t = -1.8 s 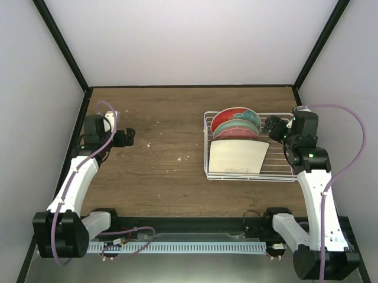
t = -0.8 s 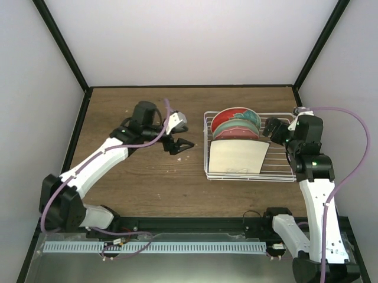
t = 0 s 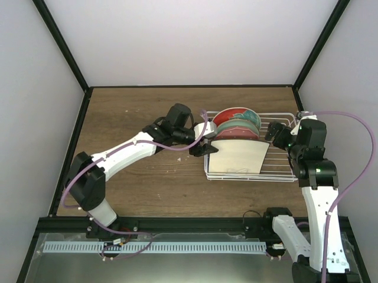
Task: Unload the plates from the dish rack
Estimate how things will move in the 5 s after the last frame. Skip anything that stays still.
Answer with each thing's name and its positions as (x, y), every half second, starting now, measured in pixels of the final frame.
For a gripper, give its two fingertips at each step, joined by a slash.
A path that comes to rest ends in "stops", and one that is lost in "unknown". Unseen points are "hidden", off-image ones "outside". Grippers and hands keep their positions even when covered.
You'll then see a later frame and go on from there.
cream square plate: (237, 157) (237, 157) (238, 156) (236, 150) (230, 138) (203, 96) (150, 81) (129, 105) (126, 117) (127, 119) (126, 121)
robot's left gripper: (216, 138)/(218, 151) (220, 144)/(220, 145) (220, 144)/(220, 144) (218, 133)/(218, 134) (210, 127)/(211, 128) (173, 78)/(174, 78) (121, 83)/(121, 82) (107, 109)/(108, 109) (106, 122)/(106, 122) (107, 131)/(110, 124) (107, 137)/(114, 122)
robot's right gripper: (270, 124)/(294, 134) (273, 125)/(297, 134) (274, 125)/(298, 135) (277, 125)/(301, 136) (297, 118)/(323, 132) (300, 116)/(324, 131) (298, 115)/(323, 130) (294, 112)/(319, 126) stops

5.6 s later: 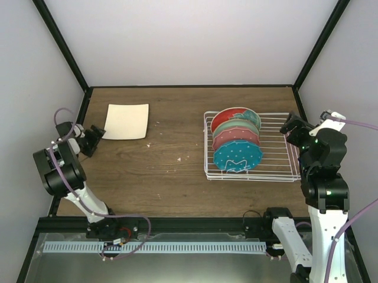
blue polka-dot plate: (238, 156) (238, 156) (238, 156) (238, 156) (238, 156) (236, 156) (237, 144) (195, 84) (163, 84) (175, 107) (180, 118)
robot's left gripper: (96, 146)/(105, 131) (143, 101)/(158, 106) (217, 130)/(220, 147) (231, 137)/(232, 153) (233, 142)/(234, 155) (233, 144)/(233, 148) (232, 131)/(233, 136) (209, 89)/(211, 94) (145, 82)/(147, 81) (161, 112)/(163, 110) (167, 120)/(169, 118)
robot's right gripper: (292, 112)/(317, 125) (289, 112)/(314, 125) (292, 114)/(318, 127) (299, 119)/(327, 133) (302, 118)/(331, 132) (303, 119)/(332, 133) (301, 120)/(330, 134) (300, 120)/(329, 134) (298, 119)/(325, 133) (301, 120)/(330, 134) (304, 121)/(333, 136)

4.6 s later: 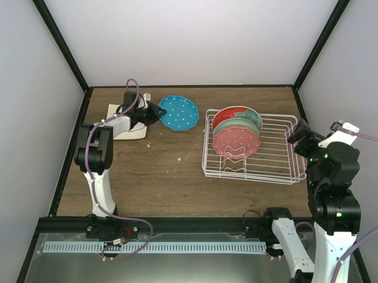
blue polka-dot plate: (178, 113) (180, 120) (178, 124) stops
pink polka-dot plate: (236, 142) (236, 142) (236, 142) (236, 142) (236, 142) (236, 142) (236, 142) (237, 142) (238, 143) (238, 142) (237, 131)
robot's left gripper: (164, 113)/(166, 112) (166, 121)/(170, 116) (160, 126)/(172, 115) (155, 113)/(170, 105) (213, 90)/(219, 100) (225, 121)/(227, 132) (229, 128)/(230, 137) (231, 127)/(232, 132) (234, 128)/(234, 131) (234, 127)/(234, 130) (233, 118)/(234, 121)
robot's right gripper: (301, 120)/(330, 134) (304, 121)/(333, 136) (305, 122)/(333, 137) (305, 123)/(333, 137) (302, 123)/(331, 137) (303, 123)/(332, 137) (306, 125)/(336, 140) (309, 126)/(340, 141) (310, 128)/(340, 143) (309, 128)/(339, 144) (307, 127)/(336, 143)

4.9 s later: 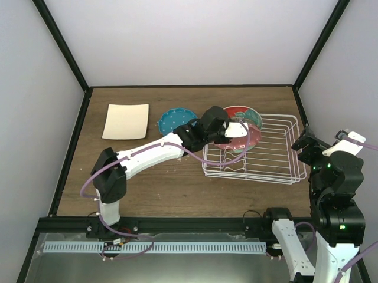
pink polka-dot plate: (237, 136) (218, 101) (167, 65) (167, 94) (176, 112) (178, 116) (180, 118) (179, 121) stops
robot's left gripper: (233, 121)/(233, 124) (225, 80)/(227, 84) (139, 42)/(142, 42) (152, 100)/(153, 99) (162, 111)/(163, 110) (160, 115)/(162, 114) (163, 118)/(164, 118) (160, 121)/(166, 118) (150, 123)/(166, 117) (202, 71)/(213, 84) (232, 115)/(233, 127)

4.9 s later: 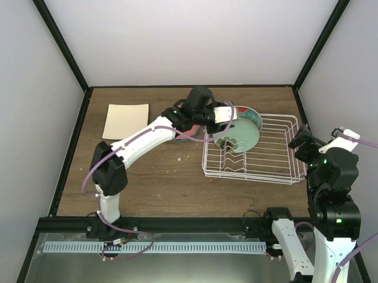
mint green flower plate: (236, 135) (236, 135) (238, 135) (237, 132) (225, 101) (163, 96) (120, 125) (123, 146) (124, 157) (126, 163) (126, 166)
robot's left gripper: (231, 114)/(233, 126) (233, 117)/(234, 128) (232, 121)/(233, 125) (235, 124)/(235, 125) (234, 103)/(234, 105) (126, 62)/(127, 62) (99, 124)/(100, 123) (108, 149)/(108, 148) (109, 161)/(110, 160) (110, 172)/(113, 167) (107, 185)/(118, 167)
robot's right gripper: (303, 126)/(331, 141) (303, 128)/(332, 143) (303, 130)/(332, 145) (303, 132)/(332, 146) (300, 132)/(329, 146) (299, 128)/(326, 142) (295, 124)/(321, 138) (295, 124)/(322, 137) (295, 125)/(321, 138) (296, 126)/(322, 140) (296, 127)/(323, 141)

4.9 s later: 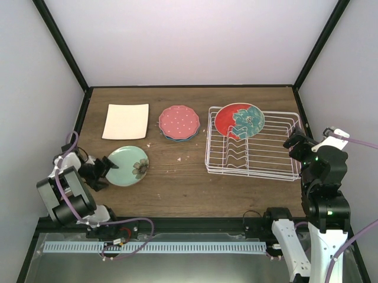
red plate with teal flower: (239, 121) (239, 121) (239, 121) (239, 121) (239, 121) (240, 121) (240, 112) (206, 71) (143, 99) (122, 141) (124, 160)
robot's left gripper: (107, 184)/(118, 167) (73, 137)/(86, 120) (173, 76)/(185, 81) (220, 94)/(223, 106) (228, 97)/(231, 109) (234, 107)/(234, 108) (233, 104)/(233, 105) (213, 63)/(214, 64) (98, 96)/(99, 95) (102, 142)/(102, 141) (105, 162)/(106, 161)
robot's right gripper: (297, 127)/(323, 141) (297, 129)/(323, 143) (297, 127)/(324, 141) (292, 135)/(318, 148) (292, 137)/(319, 150) (292, 137)/(318, 150) (292, 138)/(318, 151) (291, 138)/(317, 151) (289, 133)/(315, 146) (283, 130)/(308, 142) (284, 130)/(309, 142)

